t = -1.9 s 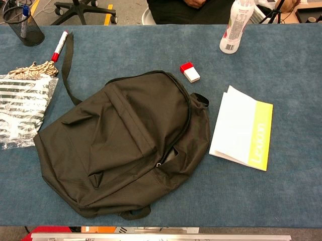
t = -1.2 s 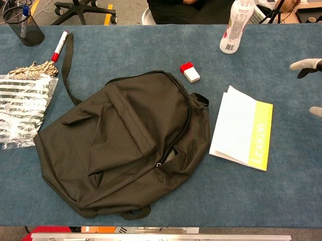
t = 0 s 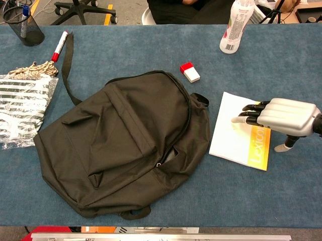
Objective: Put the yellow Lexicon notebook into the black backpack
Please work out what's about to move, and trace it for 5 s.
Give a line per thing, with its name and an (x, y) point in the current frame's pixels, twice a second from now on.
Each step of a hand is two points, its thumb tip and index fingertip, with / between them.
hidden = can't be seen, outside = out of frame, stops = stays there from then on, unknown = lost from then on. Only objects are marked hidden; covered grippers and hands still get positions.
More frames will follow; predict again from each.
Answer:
yellow and white Lexicon notebook: (242, 131) (242, 131) (236, 126) (224, 115) (219, 103) (224, 88) (279, 63) (294, 59) (300, 57) (304, 57) (307, 54)
left robot hand: outside outside outside outside outside outside (23, 100)/(45, 71) (71, 112)/(103, 85) (102, 124)/(141, 100) (116, 122)/(156, 99) (135, 118)/(177, 94)
right robot hand: (276, 149)/(232, 120) (275, 144)/(231, 117) (262, 136)/(229, 115) (246, 118)/(216, 100) (237, 102)/(224, 94) (240, 81)/(235, 77) (292, 47)/(287, 38) (313, 43)/(309, 34) (321, 42)/(317, 32) outside outside

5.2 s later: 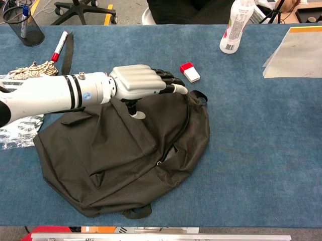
yellow and white Lexicon notebook: (308, 52) (309, 53) (307, 55) (294, 58) (252, 66) (205, 68) (177, 68) (173, 77) (172, 88) (164, 87) (145, 93)
black backpack: (123, 144) (123, 144) (123, 145) (123, 145) (121, 140) (119, 136) (118, 135) (118, 133) stops
left robot hand: (144, 116)/(187, 92) (153, 114)/(195, 94) (143, 110)/(169, 101) (139, 112)/(152, 105) (121, 92)/(135, 79) (105, 84)/(122, 68) (102, 84)/(119, 67) (99, 82)/(120, 62) (101, 81)/(121, 63) (98, 82)/(118, 63) (100, 80)/(120, 62)
right robot hand: outside outside outside (318, 45)/(315, 34) (268, 54)/(265, 42) (224, 57)/(221, 42) (199, 57)/(200, 43) (197, 66)/(200, 53) (197, 78)/(200, 67) (187, 78)/(191, 68) (166, 79)/(170, 71)

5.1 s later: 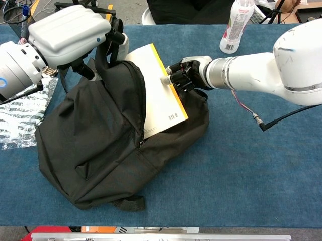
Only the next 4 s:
yellow and white Lexicon notebook: (141, 94) (134, 106) (112, 120) (114, 120) hidden hidden hidden hidden hidden
black backpack: (116, 132) (116, 131) (116, 130) (116, 129) (120, 135) (123, 138) stops
left robot hand: (101, 80)/(120, 61) (100, 79)/(119, 60) (91, 75)/(112, 55) (93, 75)/(114, 55) (110, 80)/(138, 43) (105, 68)/(131, 14) (52, 59)/(65, 4) outside outside
right robot hand: (162, 80)/(166, 72) (154, 91)/(157, 83) (141, 98)/(139, 90) (158, 81)/(151, 66) (209, 48)/(198, 27) (257, 32)/(246, 2) (297, 46)/(282, 13) outside outside

